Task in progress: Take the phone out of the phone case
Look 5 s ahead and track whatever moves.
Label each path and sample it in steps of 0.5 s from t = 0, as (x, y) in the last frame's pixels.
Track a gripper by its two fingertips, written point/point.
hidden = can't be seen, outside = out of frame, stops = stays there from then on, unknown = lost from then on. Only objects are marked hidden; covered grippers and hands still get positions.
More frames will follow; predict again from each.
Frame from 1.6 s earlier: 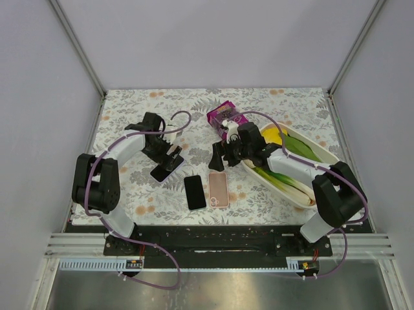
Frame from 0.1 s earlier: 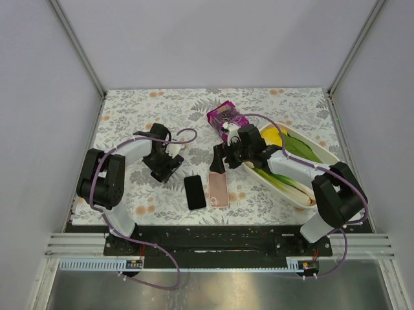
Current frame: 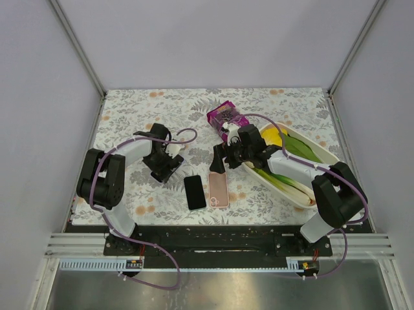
phone in lavender case: (168, 169) (170, 169) (173, 170) (176, 173) (172, 177) stops
left gripper: (165, 176)/(178, 164) (166, 179)/(179, 165) (169, 181)/(182, 165) (171, 177)/(181, 165) (169, 167)/(172, 165) (173, 185)/(185, 170) (178, 181)/(191, 165) (179, 182)/(193, 164) (177, 183)/(191, 166) stops
right gripper: (210, 170)/(224, 172) (209, 168)/(222, 171) (204, 166)/(218, 168) (198, 167)/(212, 165) (195, 168)/(210, 167) (199, 171)/(214, 170) (209, 177)/(224, 176) (214, 176)/(229, 176) (218, 174)/(233, 174) (224, 174)/(239, 174) (225, 171)/(241, 172)

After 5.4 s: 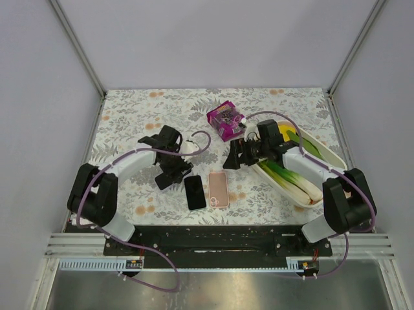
phone in lavender case: (173, 177) (180, 172) (185, 168) (188, 168) (204, 174) (207, 172) (203, 167) (202, 167) (202, 169) (202, 172) (201, 174)
left gripper: (177, 183)/(191, 167) (182, 179)/(195, 165) (186, 178)/(198, 163) (187, 176)/(198, 162) (184, 176)/(191, 159) (194, 186)/(190, 169) (196, 185)/(193, 171) (196, 182)/(192, 173) (194, 183)/(192, 175) (193, 185)/(191, 178) (193, 187)/(191, 180)
right gripper: (223, 167)/(239, 168) (200, 158)/(216, 158) (200, 159)/(211, 160) (200, 159)/(209, 160) (212, 165)/(217, 169) (214, 165)/(218, 169) (210, 160)/(214, 165) (208, 159)/(213, 164) (207, 154)/(210, 165) (201, 151)/(205, 162) (198, 157)/(201, 162)

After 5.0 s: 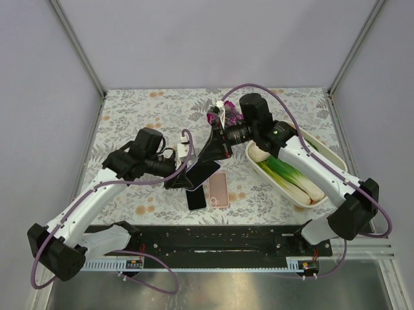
phone in lavender case: (201, 174) (198, 172) (197, 170) (199, 169) (202, 166) (199, 162) (204, 161) (205, 162) (207, 168) (210, 172) (212, 175)
left gripper: (193, 187)/(191, 180) (189, 183)/(191, 175) (189, 180)/(192, 173) (192, 178)/(194, 171) (193, 174)/(195, 168) (189, 173)/(190, 166) (196, 175)/(193, 168) (197, 177)/(193, 170) (198, 182)/(194, 175) (200, 185)/(196, 176) (202, 186)/(199, 177)
right gripper: (198, 157)/(201, 162) (198, 156)/(201, 162) (199, 154)/(204, 162) (199, 151)/(205, 157) (206, 145)/(212, 149) (221, 139)/(226, 145) (222, 145)/(222, 158) (222, 151)/(220, 161) (224, 159)/(222, 169) (228, 168)/(226, 177) (231, 175)/(228, 186)

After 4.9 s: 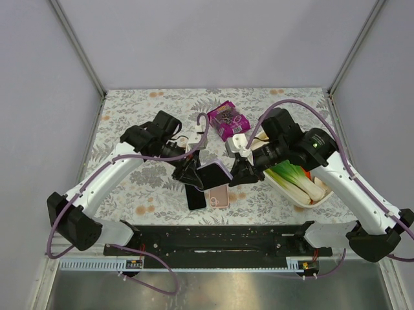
phone in lavender case: (212, 176) (212, 173) (208, 167) (206, 162) (205, 161) (202, 161) (200, 161) (201, 162) (202, 163) (204, 163) (206, 162)
left gripper: (202, 186)/(199, 177) (202, 183)/(199, 174) (200, 178)/(197, 169) (200, 173)/(199, 165) (198, 172)/(198, 164) (195, 171)/(196, 163) (192, 169)/(194, 162) (193, 170)/(195, 163) (194, 171)/(196, 164) (195, 171)/(196, 162) (197, 171)/(196, 156)
right gripper: (231, 176)/(228, 185) (229, 170)/(227, 191) (220, 158)/(216, 183) (203, 151)/(204, 162) (201, 150)/(203, 158) (201, 148)/(204, 156) (201, 146)/(204, 153) (210, 142)/(211, 153) (221, 138)/(219, 153) (224, 139)/(221, 154) (220, 145)/(218, 157)

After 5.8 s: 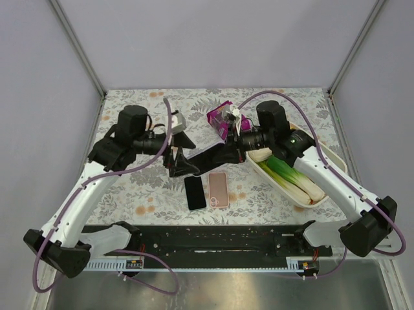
phone in lavender case: (208, 159) (208, 138) (206, 130) (204, 138) (199, 157) (197, 165) (198, 167) (202, 170) (198, 158) stops
left gripper: (199, 171)/(195, 147) (195, 153)/(188, 136) (197, 139)/(191, 132) (193, 144)/(189, 137) (188, 160)/(185, 153) (187, 168)/(184, 160) (189, 170)/(185, 159) (193, 171)/(190, 149) (192, 148)/(188, 133) (193, 146)/(192, 138) (193, 143)/(193, 139)
right gripper: (214, 154)/(213, 161) (214, 135)/(213, 142) (212, 128)/(211, 135) (217, 130)/(212, 144) (214, 142)/(214, 162) (212, 155)/(213, 171) (212, 165)/(210, 174) (216, 171)/(213, 179) (213, 162)/(211, 169) stops

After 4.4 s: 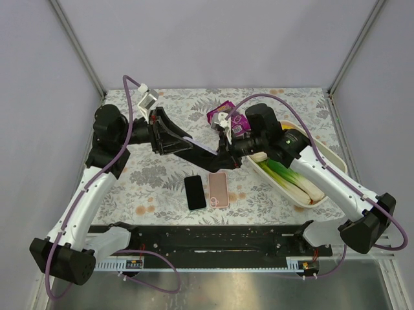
phone in lavender case: (197, 155) (197, 156) (201, 158) (203, 159) (205, 160) (202, 159) (198, 156) (201, 150) stops
left gripper: (193, 147)/(192, 138) (193, 143)/(193, 138) (194, 146)/(194, 141) (195, 148)/(195, 144) (197, 147)/(197, 145) (198, 146)/(198, 143) (195, 147)/(195, 141) (180, 149)/(183, 135) (173, 140)/(178, 132) (175, 160)/(176, 142) (178, 177)/(175, 150)
right gripper: (212, 160)/(210, 167) (212, 160)/(210, 167) (216, 162)/(213, 169) (218, 162)/(216, 169) (219, 163)/(218, 171) (216, 161)/(215, 170) (213, 158)/(212, 166) stops

